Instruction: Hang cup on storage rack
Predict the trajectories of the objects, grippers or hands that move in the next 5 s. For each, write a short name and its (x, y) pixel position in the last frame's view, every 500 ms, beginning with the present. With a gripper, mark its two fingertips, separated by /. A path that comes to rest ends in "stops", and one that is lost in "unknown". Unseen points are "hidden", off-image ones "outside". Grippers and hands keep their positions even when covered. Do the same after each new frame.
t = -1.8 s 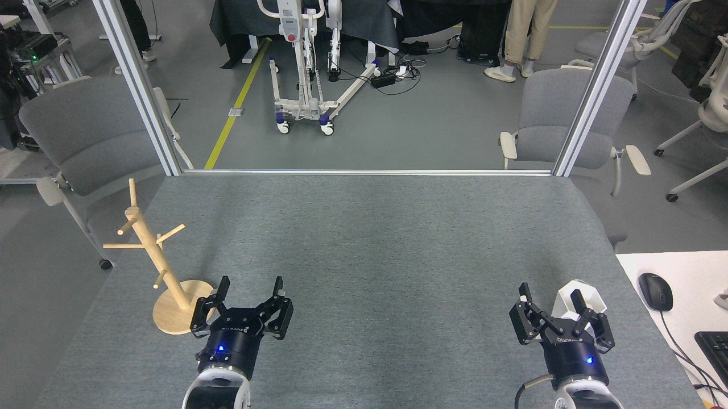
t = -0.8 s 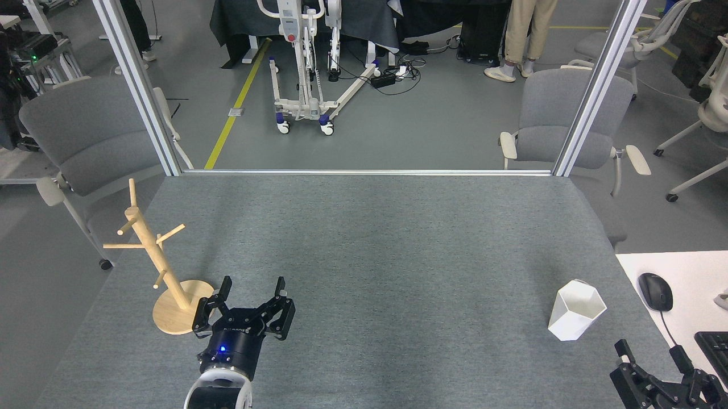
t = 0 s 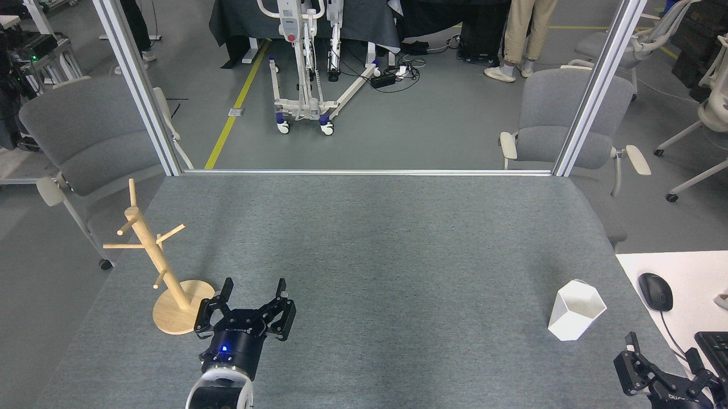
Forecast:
robot's right gripper: (690, 351)/(633, 338) (670, 342)/(614, 333) (658, 339)/(602, 330) (636, 338)/(584, 335) (626, 327)/(575, 326) (619, 329)/(569, 329) (613, 320)/(565, 320) (607, 314)/(560, 314) stops

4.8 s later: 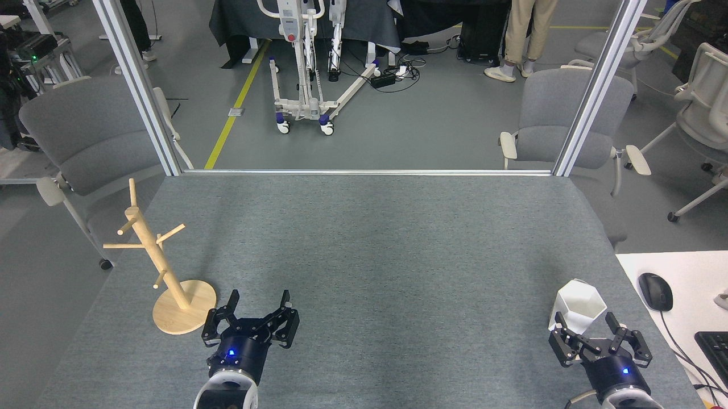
white hexagonal cup: (576, 310) (576, 310) (576, 310) (576, 310) (574, 309) (573, 309) (573, 308) (573, 296) (584, 261) (588, 224) (547, 205)
robot's left gripper: (241, 290)/(287, 291) (242, 291)/(288, 292) (243, 292)/(288, 292) (243, 292)/(289, 293) (244, 293)/(289, 294) (245, 294)/(290, 294) (245, 294)/(290, 294) (244, 291)/(289, 292) (241, 266)/(289, 268) (255, 276)/(302, 280) (299, 279)/(346, 293)
robot's right gripper: (608, 315)/(562, 316) (608, 307)/(561, 307) (604, 301)/(558, 301) (601, 299)/(556, 298) (599, 295)/(554, 294) (594, 295)/(554, 295) (581, 293)/(565, 293) (568, 287)/(568, 287) (587, 247)/(587, 247) (608, 196)/(608, 196) (552, 183)/(552, 183)

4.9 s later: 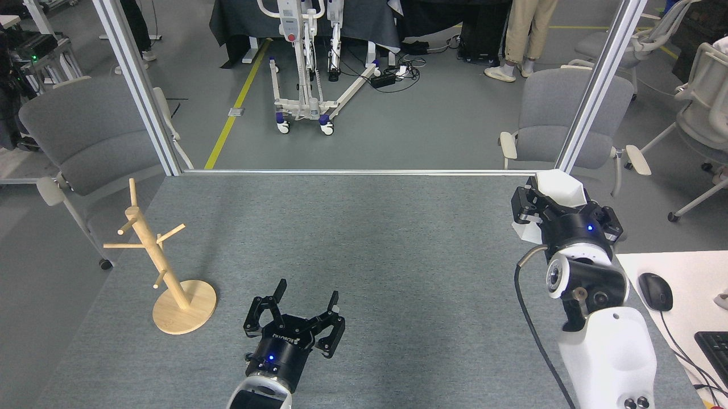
white hexagonal cup: (551, 206) (528, 199) (502, 215) (480, 221) (467, 228) (452, 234) (445, 239) (441, 243) stops
robot's left gripper: (290, 280)/(337, 292) (346, 251)/(391, 276) (404, 225)/(443, 260) (424, 248)/(458, 289) (424, 240)/(457, 279) (422, 237)/(456, 275) (426, 238)/(456, 268) (445, 253)/(445, 253) stops
robot's right gripper: (557, 186)/(557, 186) (537, 180)/(537, 180) (511, 195)/(511, 195) (489, 202)/(489, 202) (473, 207)/(473, 207) (460, 213)/(460, 213) (450, 222)/(450, 222) (447, 226)/(447, 226) (452, 232)/(439, 231) (470, 238)/(419, 233) (473, 203)/(420, 196)

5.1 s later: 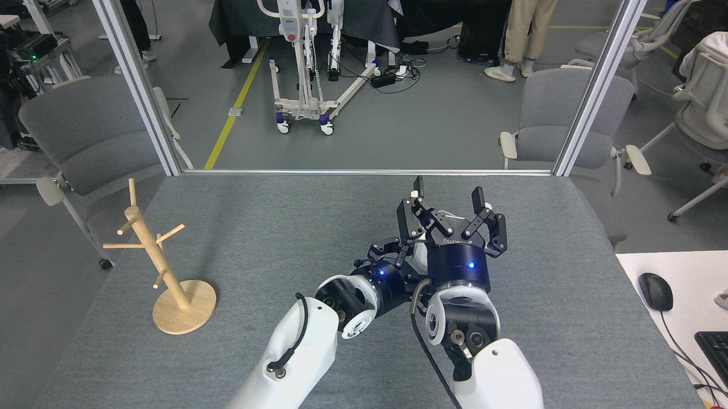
white hexagonal cup: (438, 244) (407, 265) (292, 292) (140, 303) (62, 304) (68, 280) (92, 268) (112, 268) (125, 272) (131, 278) (131, 281)
robot's left gripper: (443, 258)/(443, 258) (422, 279)/(422, 279) (304, 306)/(304, 306) (142, 307)/(142, 307) (89, 306)/(89, 306) (86, 284)/(86, 284) (109, 274)/(109, 274) (126, 272)/(126, 272) (123, 279)/(156, 285) (115, 295)/(164, 301) (161, 310)/(205, 317)
robot's right gripper: (481, 190)/(427, 180) (613, 195)/(571, 162) (657, 257)/(617, 237) (641, 268)/(593, 261) (626, 274)/(576, 271) (626, 282)/(576, 279) (625, 283)/(575, 280) (621, 285)/(571, 281) (616, 289)/(567, 285) (615, 290)/(566, 286) (615, 284)/(566, 280)

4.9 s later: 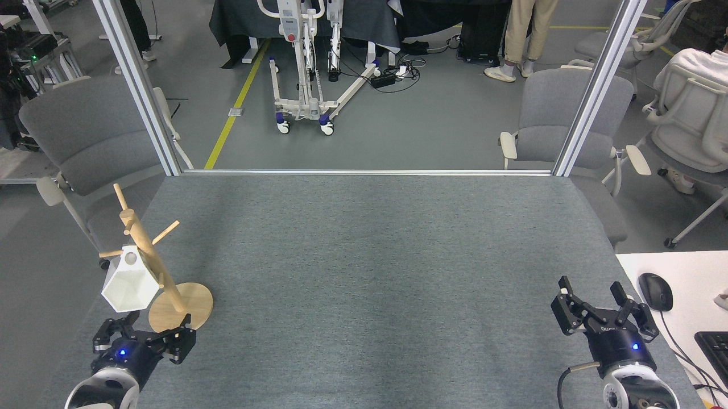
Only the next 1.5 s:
robot's left gripper: (143, 308)/(189, 315) (244, 295)/(284, 304) (292, 248)/(337, 255) (287, 258)/(335, 264)
robot's right gripper: (614, 287)/(565, 283) (617, 286)/(568, 280) (609, 271)/(560, 268) (582, 259)/(536, 256)

